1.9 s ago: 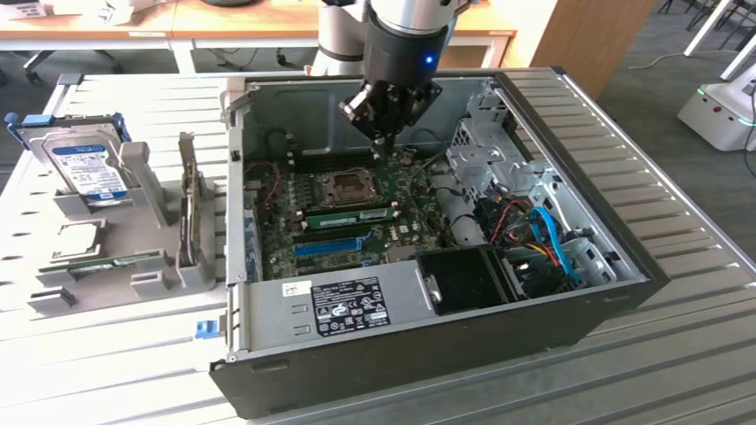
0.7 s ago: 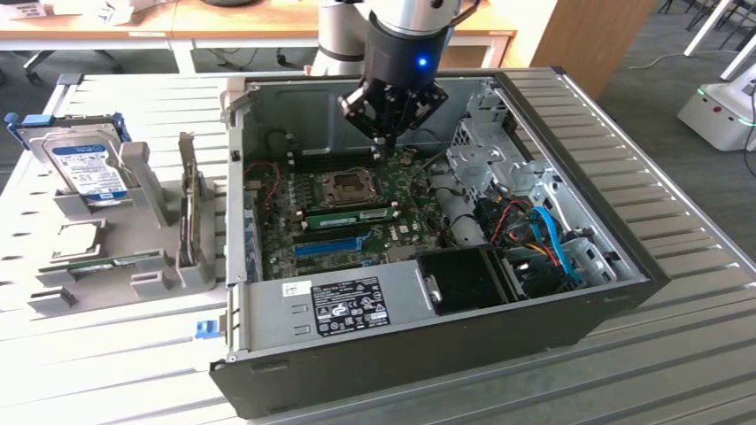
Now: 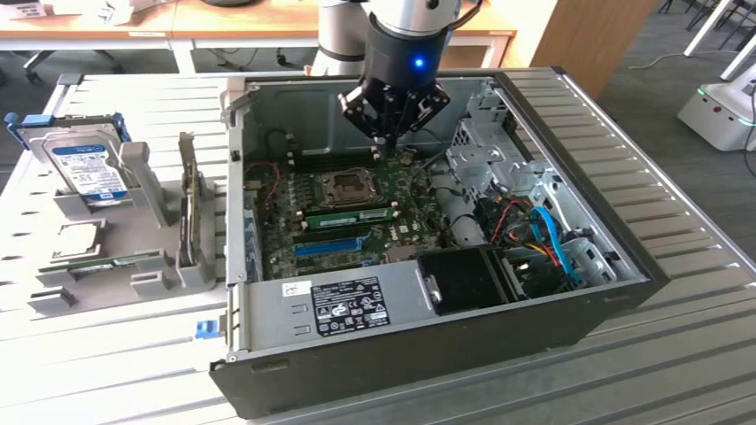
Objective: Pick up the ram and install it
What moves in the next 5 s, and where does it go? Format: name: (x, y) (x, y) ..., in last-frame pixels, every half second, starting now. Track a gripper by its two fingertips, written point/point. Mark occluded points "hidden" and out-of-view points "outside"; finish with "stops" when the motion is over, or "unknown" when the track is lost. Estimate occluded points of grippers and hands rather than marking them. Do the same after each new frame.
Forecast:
black robot gripper: (384, 158)/(387, 157) (385, 158)/(388, 158) (385, 158)/(389, 158) (385, 158)/(389, 158) (380, 159)/(384, 159) (373, 160)/(377, 160) (369, 162)/(372, 162) stops

